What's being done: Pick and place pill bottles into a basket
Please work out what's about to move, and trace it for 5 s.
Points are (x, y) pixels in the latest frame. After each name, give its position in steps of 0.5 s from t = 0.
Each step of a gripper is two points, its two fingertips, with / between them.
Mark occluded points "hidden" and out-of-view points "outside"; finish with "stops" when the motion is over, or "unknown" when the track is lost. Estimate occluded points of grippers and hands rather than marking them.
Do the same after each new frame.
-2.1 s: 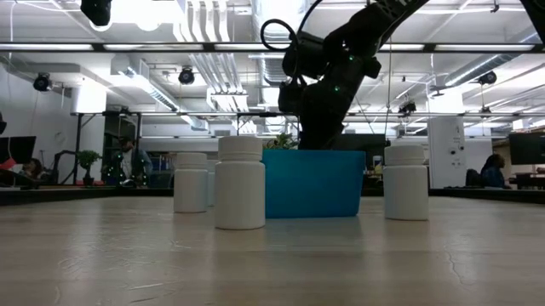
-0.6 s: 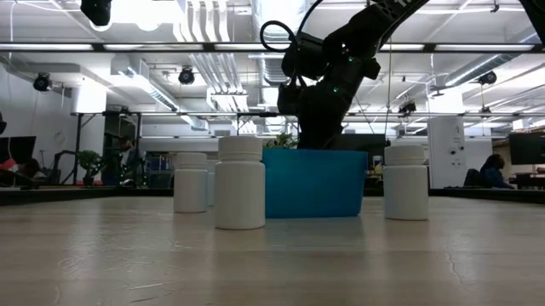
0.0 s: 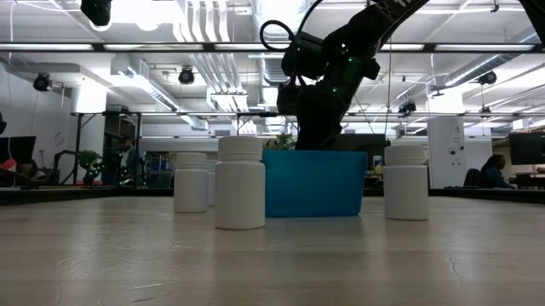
robot's left gripper: outside outside outside outside outside outside outside outside (166, 9)/outside (167, 15)/outside (171, 32)/(166, 20)
robot's right gripper: (292, 167)/(295, 174) (286, 158)/(289, 166) (298, 136)/(299, 145) (309, 73)/(307, 91) (349, 31)/(343, 53) outside/(359, 23) outside/(387, 29) (416, 25)/(412, 46) (427, 35)/(427, 35) stops

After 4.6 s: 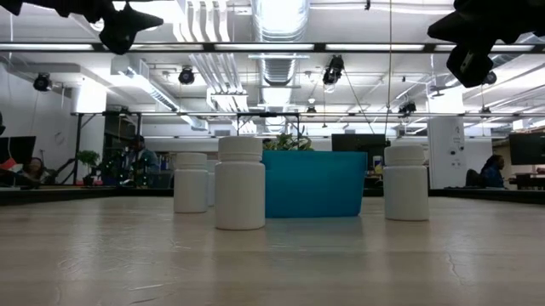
robot's left gripper: (165, 24)/(158, 5) (175, 32)/(171, 20) (178, 36)/(176, 16) (186, 35)/(185, 13) (188, 55)/(187, 38) (195, 86)/(194, 76) (205, 101)/(204, 95) (209, 120)/(209, 118) (209, 112)/(205, 103) (213, 128)/(207, 118) (226, 126)/(221, 117)
robot's right gripper: (429, 33)/(429, 33) (430, 31)/(430, 32) (430, 31)/(430, 31) (429, 26)/(429, 26) (429, 25)/(429, 25) (429, 25)/(429, 25) (429, 25)/(429, 26) (430, 25)/(430, 25) (431, 23)/(431, 23) stops

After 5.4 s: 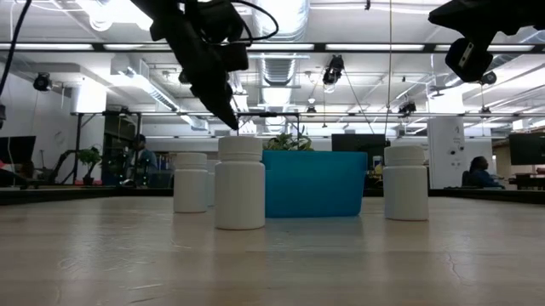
robot's left gripper: (239, 125)/(236, 121) (262, 129)/(261, 127) (272, 137)/(273, 135) (273, 136)/(274, 131) (273, 151)/(275, 147) (279, 143)/(281, 139) (277, 154)/(281, 150) (279, 157)/(283, 152) (279, 168)/(284, 164) stops

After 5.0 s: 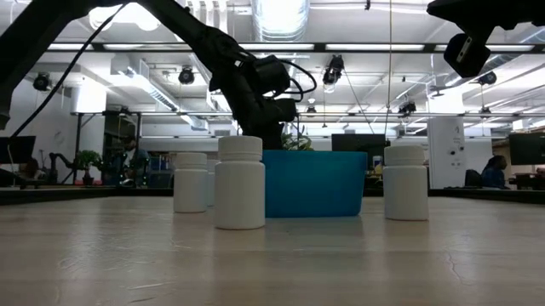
white pill bottle: hidden hidden hidden (280, 164) (280, 133) (280, 113) (279, 92) (279, 95) (278, 105) (278, 118) (277, 134)
robot's left gripper: (281, 171)/(286, 168) (282, 171)/(285, 169) (281, 170)/(284, 168) (286, 151)/(288, 149) (283, 120)/(284, 117) (286, 81)/(288, 76) (283, 79)/(283, 72) (281, 82)/(281, 74) (283, 88)/(283, 81) (284, 104)/(284, 97) (284, 121)/(284, 115)

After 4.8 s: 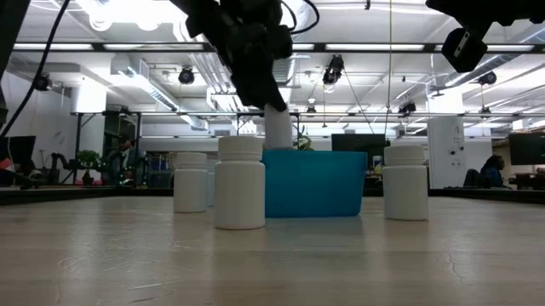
white pill bottle: (278, 128) (275, 144) (277, 156) hidden hidden hidden hidden hidden hidden hidden hidden
robot's left gripper: (284, 114)/(284, 108) (281, 130)/(281, 125) (284, 141)/(284, 137) (277, 156)/(276, 153) (276, 161)/(275, 159) (277, 160)/(276, 159) (283, 168)/(282, 167) (280, 170)/(279, 169) (278, 172)/(277, 172) (281, 164)/(280, 162) (281, 152)/(279, 149)

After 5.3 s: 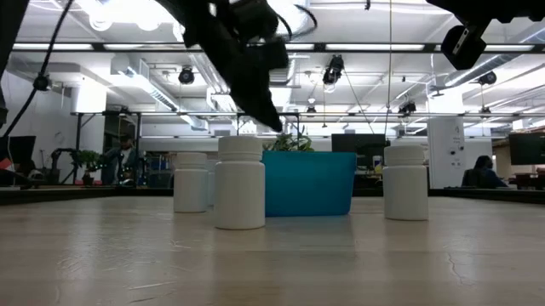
robot's left gripper: (282, 127)/(281, 124) (258, 27)/(259, 15) (232, 13)/outside (221, 35)/(220, 15) (200, 27)/(197, 6) (182, 48)/(179, 27) (171, 41)/(167, 19) (162, 44)/(162, 43) (148, 44)/(148, 43) (146, 42)/(146, 41) (145, 38)/(144, 37)
robot's right gripper: outside outside (422, 5)/(422, 5) (414, 25)/(414, 25) (406, 24)/(406, 24) (394, 41)/(394, 41) (389, 43)/(389, 43) (391, 45)/(390, 46) (390, 31)/(388, 44) (390, 43)/(389, 63) (389, 49)/(387, 73)

